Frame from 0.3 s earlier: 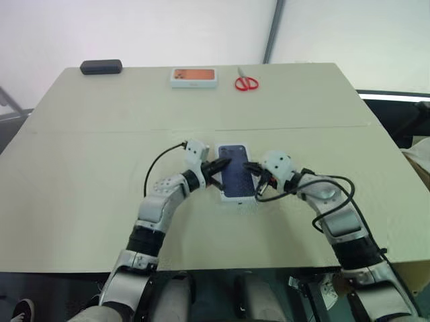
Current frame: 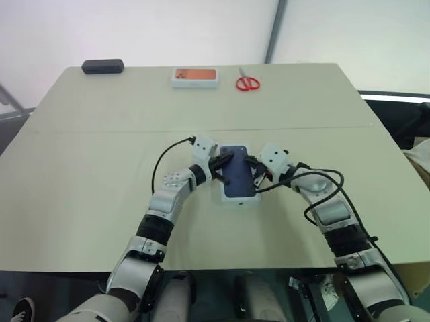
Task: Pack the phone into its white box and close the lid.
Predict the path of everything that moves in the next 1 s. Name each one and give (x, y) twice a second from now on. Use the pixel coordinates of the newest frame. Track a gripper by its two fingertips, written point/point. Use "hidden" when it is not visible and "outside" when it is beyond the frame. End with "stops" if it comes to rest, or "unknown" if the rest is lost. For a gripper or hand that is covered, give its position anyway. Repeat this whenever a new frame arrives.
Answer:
left gripper: (232, 153)/(234, 154) (214, 158)/(224, 165) (187, 162)/(206, 173)
right gripper: (245, 156)/(243, 158) (252, 158)/(245, 168) (261, 156)/(246, 176)

